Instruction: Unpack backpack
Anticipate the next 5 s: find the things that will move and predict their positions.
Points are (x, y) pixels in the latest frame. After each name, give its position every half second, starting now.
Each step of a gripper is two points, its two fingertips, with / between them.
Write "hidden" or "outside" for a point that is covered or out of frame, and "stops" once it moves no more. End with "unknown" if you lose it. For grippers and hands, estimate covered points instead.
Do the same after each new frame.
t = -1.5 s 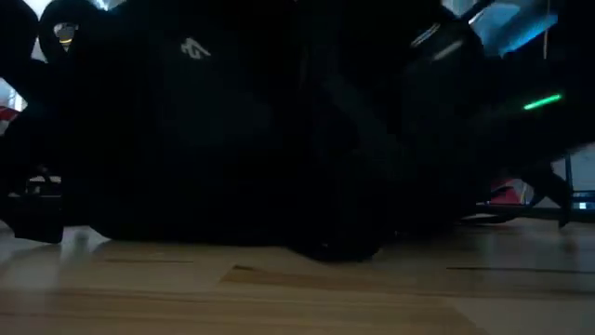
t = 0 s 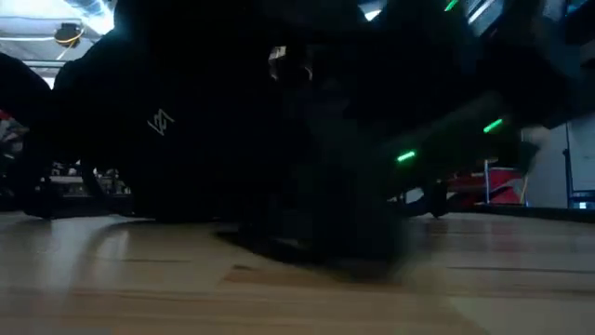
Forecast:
black backpack: (256, 116) (256, 125) (258, 136) (264, 168) (265, 132) (265, 142) (265, 163) stops
left gripper: (302, 23)/(297, 33) (312, 44)/(307, 55) (311, 72)/(304, 84) (276, 102)/(267, 116) (307, 51)/(297, 65) (294, 55)/(285, 67) (269, 68)/(261, 76) (255, 48)/(244, 35) (235, 37)/(225, 9) (212, 53)/(209, 50) (192, 47)/(191, 46)
right gripper: (214, 234)/(237, 214) (390, 204)/(398, 190) (536, 139)/(532, 127) (482, 63)/(480, 55) (436, 37)/(432, 21) (400, 48)/(397, 35) (371, 63)/(369, 54) (361, 58)/(361, 39) (363, 61)/(367, 37) (433, 71)/(444, 51) (464, 63)/(467, 59)

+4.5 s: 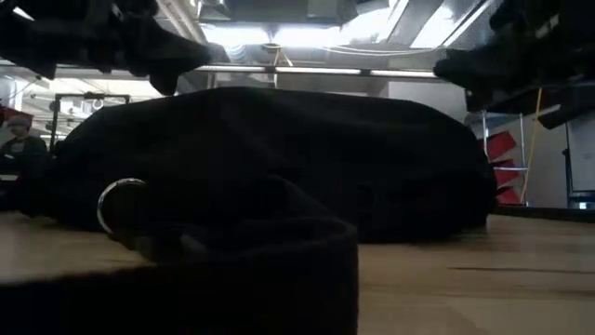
left gripper: (212, 53)/(209, 50) (192, 47)/(191, 46) (165, 72)/(163, 70) (154, 85)/(152, 82) stops
right gripper: (433, 71)/(444, 51) (464, 63)/(467, 59) (476, 65)/(479, 60) (477, 78)/(485, 61) (474, 86)/(486, 61) stops

